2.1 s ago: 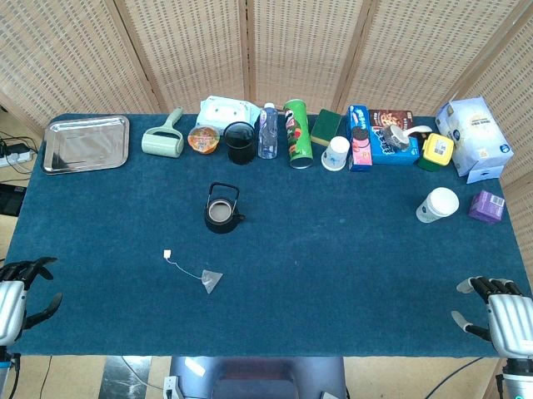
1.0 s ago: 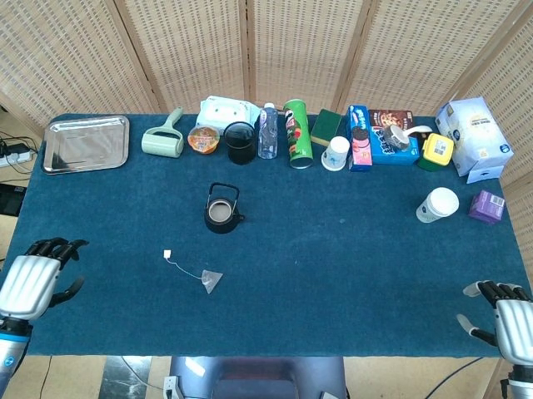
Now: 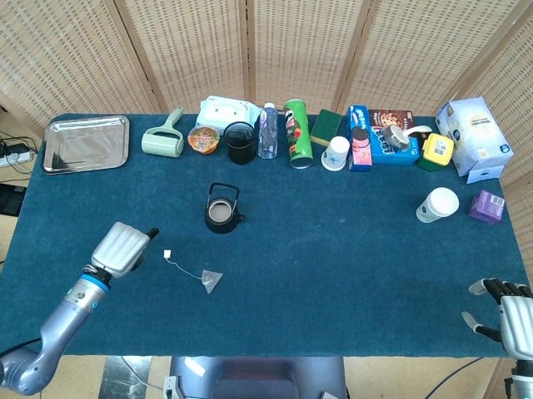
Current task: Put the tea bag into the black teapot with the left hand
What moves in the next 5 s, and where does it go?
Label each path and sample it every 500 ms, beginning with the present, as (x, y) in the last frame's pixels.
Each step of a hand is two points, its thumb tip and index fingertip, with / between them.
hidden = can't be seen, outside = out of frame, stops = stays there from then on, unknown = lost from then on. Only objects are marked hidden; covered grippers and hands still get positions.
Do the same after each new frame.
pyramid tea bag with string: (210, 280) (210, 280) (210, 280) (210, 280) (210, 280) (210, 280) (210, 280) (210, 280) (210, 280) (210, 280) (191, 243)
left robot hand: (143, 257)/(158, 230) (150, 254)/(161, 231) (154, 255)/(165, 234) (159, 256)/(171, 237) (165, 255)/(177, 237) (170, 257)/(182, 240) (171, 257)/(181, 242) (172, 255)/(181, 241) (175, 253)/(182, 241) (174, 249)/(182, 236) (176, 229)/(183, 215)
right robot hand: (463, 313)/(470, 289) (464, 312)/(471, 290) (465, 313)/(472, 290) (465, 313)/(473, 290) (466, 314)/(474, 291) (468, 315)/(477, 293) (468, 316)/(477, 294) (469, 318)/(478, 295) (471, 318)/(480, 296) (467, 316)/(476, 293) (467, 317)/(475, 295)

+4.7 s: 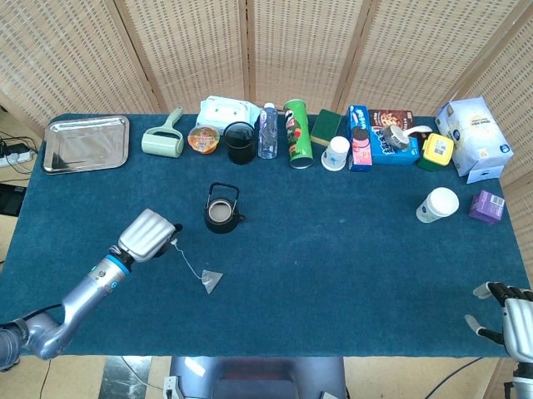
pyramid tea bag with string: (210, 280) (179, 219) (209, 251) (219, 213) (207, 211) (220, 219) (211, 217) (209, 218) (218, 214) (223, 210) (222, 209)
left robot hand: (173, 242)/(181, 229) (178, 221)/(185, 206) (187, 203)/(192, 186) (202, 197)/(207, 180) (206, 195)/(211, 178) (206, 195)/(210, 179) (206, 191)/(211, 174) (208, 187)/(213, 170) (210, 184)/(215, 167) (206, 183)/(211, 167) (198, 183)/(203, 166)
right robot hand: (466, 316)/(474, 293) (467, 318)/(476, 296) (470, 321)/(478, 298) (469, 319)/(478, 296) (471, 320)/(480, 298) (474, 322)/(483, 298) stops

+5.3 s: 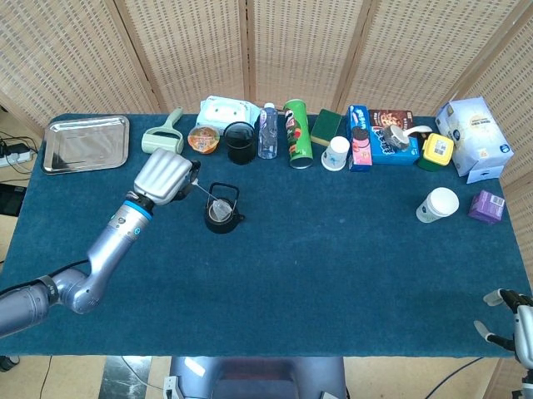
left robot hand: (195, 182)/(199, 165) (192, 181)/(197, 162) (185, 193)/(193, 166) (172, 207)/(184, 170) (170, 233)/(186, 195) (188, 238)/(206, 205) (202, 233)/(220, 206) (205, 232)/(221, 206) (197, 230)/(213, 204) (195, 228)/(211, 201) (202, 236)/(219, 211)

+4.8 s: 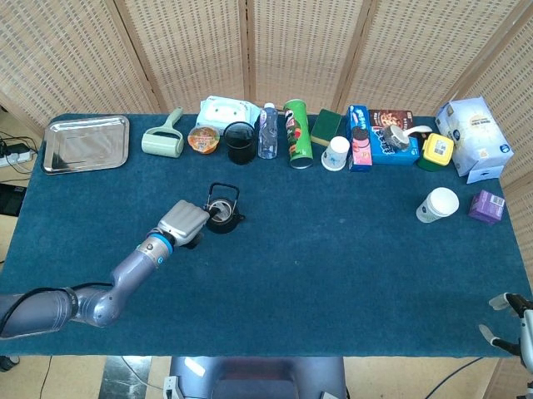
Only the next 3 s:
left robot hand: (202, 236)/(218, 210) (203, 237)/(219, 213) (197, 231)/(213, 205) (176, 228)/(189, 198) (116, 240)/(122, 203) (64, 269)/(55, 224) (45, 289)/(27, 242)
right robot hand: (480, 325)/(490, 303) (482, 327)/(492, 303) (481, 326)/(491, 303) (475, 321)/(484, 298) (463, 313)/(470, 289) (457, 310)/(463, 284) (455, 312)/(461, 285)

